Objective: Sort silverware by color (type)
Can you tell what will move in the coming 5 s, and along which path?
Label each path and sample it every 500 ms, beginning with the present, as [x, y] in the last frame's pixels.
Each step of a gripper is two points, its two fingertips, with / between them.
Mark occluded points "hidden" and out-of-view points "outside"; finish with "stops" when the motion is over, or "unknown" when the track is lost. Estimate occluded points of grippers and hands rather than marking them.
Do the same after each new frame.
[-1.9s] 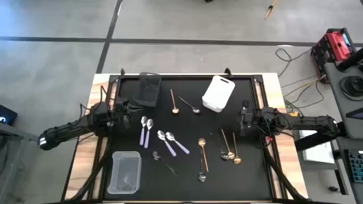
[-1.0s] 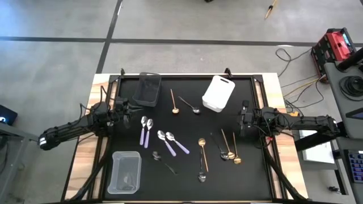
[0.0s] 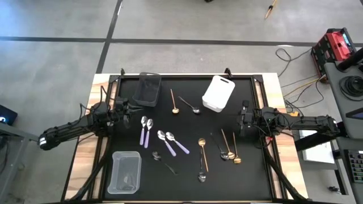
left gripper: [144, 108]/[144, 107] [137, 106]/[137, 104] [129, 104]/[129, 102] [129, 100]/[129, 98] [132, 96]/[131, 94] [136, 96]/[136, 93] [130, 102]/[130, 100] [127, 102]/[127, 100] [124, 102]/[124, 99] stops
right gripper: [238, 118]/[238, 120] [235, 112]/[235, 114] [231, 107]/[231, 109] [212, 107]/[212, 108] [201, 107]/[201, 109] [193, 109]/[195, 112] [201, 122]/[204, 122] [202, 126]/[207, 124] [204, 130]/[210, 127] [205, 133]/[212, 130] [206, 135]/[214, 131]

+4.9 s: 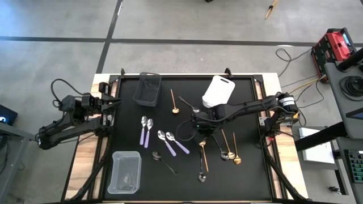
black metal spoon: [220, 148] [220, 148] [220, 148] [220, 148] [220, 148] [219, 148] [218, 148] [216, 147] [213, 145] [213, 143] [214, 142]
right gripper: [206, 134]/[214, 131] [207, 137]/[216, 133] [210, 141]/[218, 138] [211, 143]/[219, 139] [212, 144]/[219, 141] [212, 145]/[219, 142] [213, 145]/[218, 143] [213, 144]/[216, 143] [210, 142]/[213, 140] stops

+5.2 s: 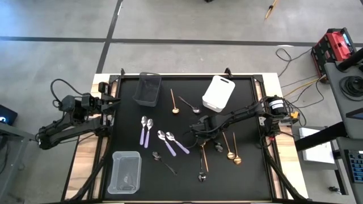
black metal spoon: [214, 141] [213, 139] [212, 137] [204, 129] [191, 118] [181, 113] [183, 126] [186, 117] [198, 98] [203, 97] [211, 96]
left gripper: [121, 101]/[121, 99] [121, 101]/[121, 99] [121, 101]/[121, 99] [121, 101]/[121, 99] [121, 101]/[121, 99] [123, 102]/[123, 99] [134, 102]/[134, 100] [143, 101]/[143, 99] [143, 92]/[143, 90] [145, 90]/[144, 88] [145, 89]/[144, 87]
right gripper: [211, 138]/[214, 137] [210, 136]/[213, 135] [209, 134]/[211, 132] [200, 125]/[202, 125] [187, 112]/[188, 113] [177, 106]/[177, 108] [180, 121]/[181, 123] [185, 113]/[186, 115] [196, 96]/[198, 98] [202, 94]/[204, 96] [210, 95]/[212, 96]

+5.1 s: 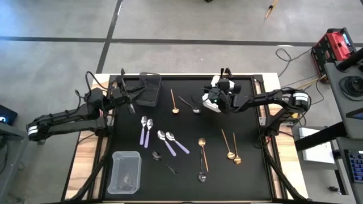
left gripper: [145, 88]/[144, 87] [145, 88]/[144, 87] [145, 88]/[144, 87] [145, 88]/[144, 87] [145, 88]/[144, 87] [145, 88]/[144, 87] [145, 88]/[144, 87] [145, 88]/[144, 87] [146, 91]/[145, 89] [150, 101]/[150, 98] [157, 114]/[158, 111]
right gripper: [212, 95]/[214, 96] [216, 96]/[218, 97] [216, 96]/[218, 97] [216, 96]/[218, 97] [216, 95]/[219, 97] [215, 95]/[220, 97] [214, 95]/[220, 98] [214, 94]/[220, 98] [212, 95]/[219, 98] [207, 100]/[212, 104] [201, 113]/[204, 119]

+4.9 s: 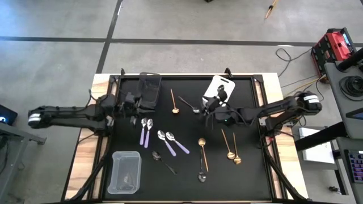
left gripper: [155, 111]/[155, 109] [168, 124]/[168, 121] [175, 142]/[176, 138] [174, 144]/[177, 140] [173, 147]/[177, 141] [172, 149]/[178, 143] [172, 150]/[179, 143] [173, 150]/[180, 143] [175, 150]/[182, 144] [177, 147]/[181, 141] [176, 145]/[180, 139]
right gripper: [201, 111]/[204, 116] [204, 121]/[205, 128] [204, 122]/[204, 131] stops

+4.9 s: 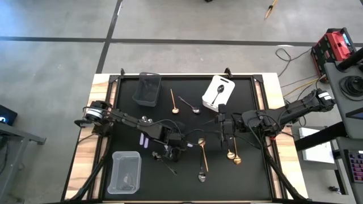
left gripper: [176, 145]/[180, 139] [176, 146]/[180, 139] [176, 146]/[180, 139] [176, 146]/[180, 139] [176, 145]/[179, 139] [177, 144]/[179, 139] [177, 142]/[179, 138] [177, 140]/[178, 137] stops

